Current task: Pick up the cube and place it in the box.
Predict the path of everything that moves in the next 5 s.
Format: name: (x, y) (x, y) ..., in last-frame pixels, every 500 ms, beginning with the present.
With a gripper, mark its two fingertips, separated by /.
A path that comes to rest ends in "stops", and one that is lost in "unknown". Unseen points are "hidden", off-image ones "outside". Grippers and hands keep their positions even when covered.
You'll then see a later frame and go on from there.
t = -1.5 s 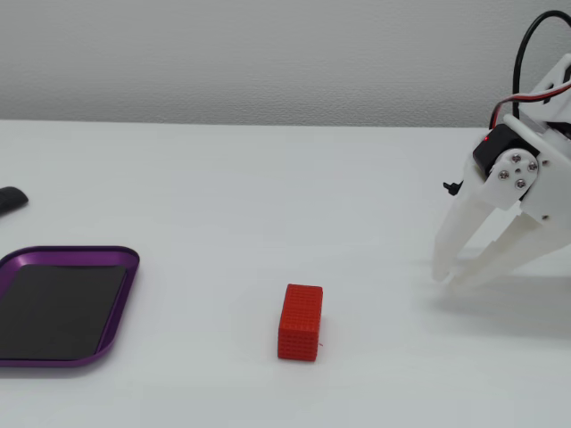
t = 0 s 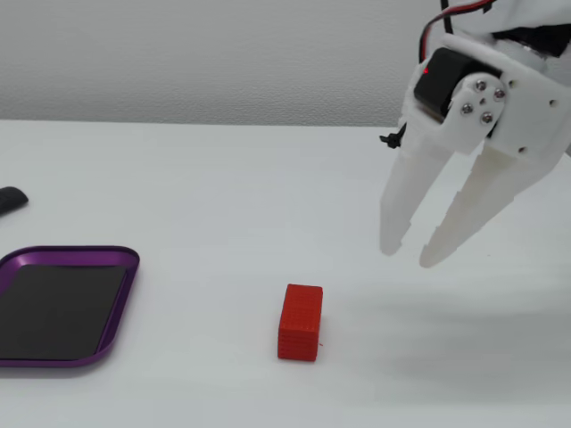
red block: (301, 322) (301, 322) (301, 322) (301, 322) (291, 292) (275, 242) (259, 193) (170, 188) (99, 206) (93, 232) (70, 273)
white robot gripper: (387, 253)/(425, 265) (308, 264)/(381, 282) (246, 279)/(347, 301) (255, 307)/(357, 327) (251, 289)/(344, 307) (238, 239)/(315, 257) (226, 190)/(287, 208) (145, 191)/(199, 211) (73, 208)/(125, 227) (65, 236)/(119, 252) (66, 251)/(118, 269)

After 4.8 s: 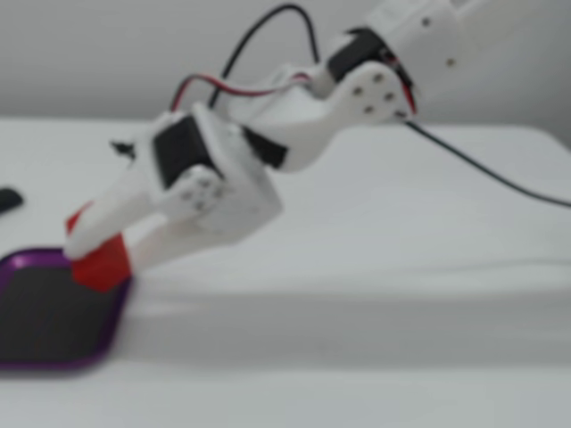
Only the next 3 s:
red block: (98, 248) (27, 310) (13, 322) stops
white robot gripper: (70, 254)/(124, 268) (59, 246)/(109, 270) (141, 189)/(188, 225) (268, 146)/(313, 190) (349, 168)/(409, 233) (424, 254)/(434, 281) (449, 282)/(452, 293)

